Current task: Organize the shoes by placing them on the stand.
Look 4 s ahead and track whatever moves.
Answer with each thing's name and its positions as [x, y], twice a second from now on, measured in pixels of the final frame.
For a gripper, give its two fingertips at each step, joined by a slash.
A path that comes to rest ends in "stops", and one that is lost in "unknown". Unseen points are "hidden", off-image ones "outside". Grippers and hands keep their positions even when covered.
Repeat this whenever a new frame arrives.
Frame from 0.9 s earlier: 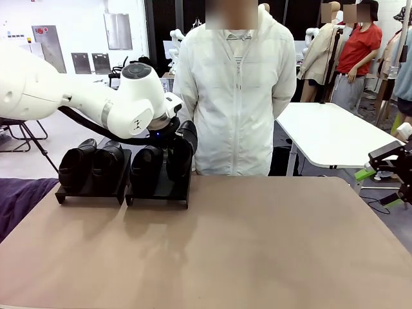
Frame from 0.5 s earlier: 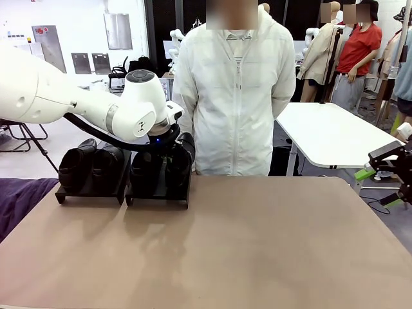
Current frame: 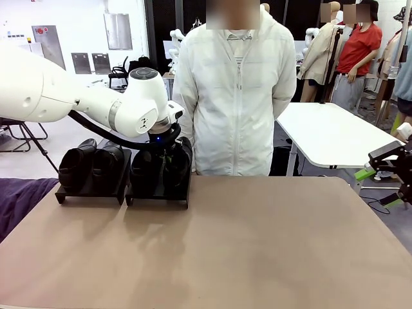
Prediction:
robot's left gripper: [170, 160]/[167, 160] [179, 152]/[164, 152] [182, 132]/[156, 131] [178, 140]/[155, 143] [110, 153]/[98, 169] [68, 182]/[62, 209] stops

